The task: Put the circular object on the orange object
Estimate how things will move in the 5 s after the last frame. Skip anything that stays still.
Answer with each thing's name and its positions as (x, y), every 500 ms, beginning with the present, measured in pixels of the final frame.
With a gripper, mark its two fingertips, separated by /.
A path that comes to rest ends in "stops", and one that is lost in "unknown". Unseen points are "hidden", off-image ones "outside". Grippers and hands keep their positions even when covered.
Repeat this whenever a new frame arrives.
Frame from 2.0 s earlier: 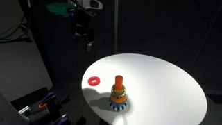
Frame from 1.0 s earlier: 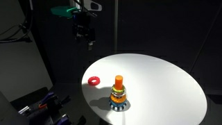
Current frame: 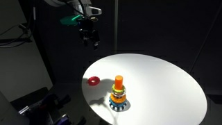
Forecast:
gripper: (95, 50)/(87, 47) (94, 56)/(86, 53) (95, 66)/(89, 61) (96, 73)/(90, 68) (95, 79)/(90, 74) (97, 83)/(91, 77) (97, 85)/(92, 79) (99, 87)/(93, 81) (99, 89)/(94, 83) (98, 90)/(94, 85) (100, 84)/(98, 82)

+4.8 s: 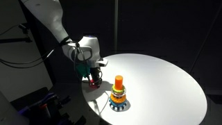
red ring: (95, 83) (99, 75) (101, 68) (107, 66) (113, 69) (115, 74) (118, 76) (121, 77) (121, 78) (120, 78) (118, 78)
gripper: (98, 88)/(97, 85) (104, 78)/(101, 76) (106, 72)/(104, 70) (111, 70)/(109, 69) (117, 73)/(115, 71) (119, 79)/(117, 77) (122, 82)/(120, 80) (125, 83)/(123, 80) (125, 85)/(123, 82) (124, 88)/(121, 80) (123, 91)/(119, 80)

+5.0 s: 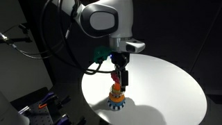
gripper: (123, 91)/(119, 80) (123, 92)/(119, 80) (124, 85)/(120, 75) (124, 79)/(119, 70) (119, 79)/(115, 69) (115, 77)/(111, 68) (111, 78)/(107, 68) (110, 79)/(105, 69) (112, 76)/(107, 67) (117, 73)/(111, 63) (122, 73)/(116, 64)

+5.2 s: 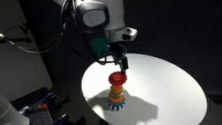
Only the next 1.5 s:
red ring: (118, 78) (117, 78) (117, 82) (117, 85)
gripper: (123, 74)/(117, 65) (125, 76)/(119, 68) (125, 75)/(119, 67) (119, 70)/(112, 62)

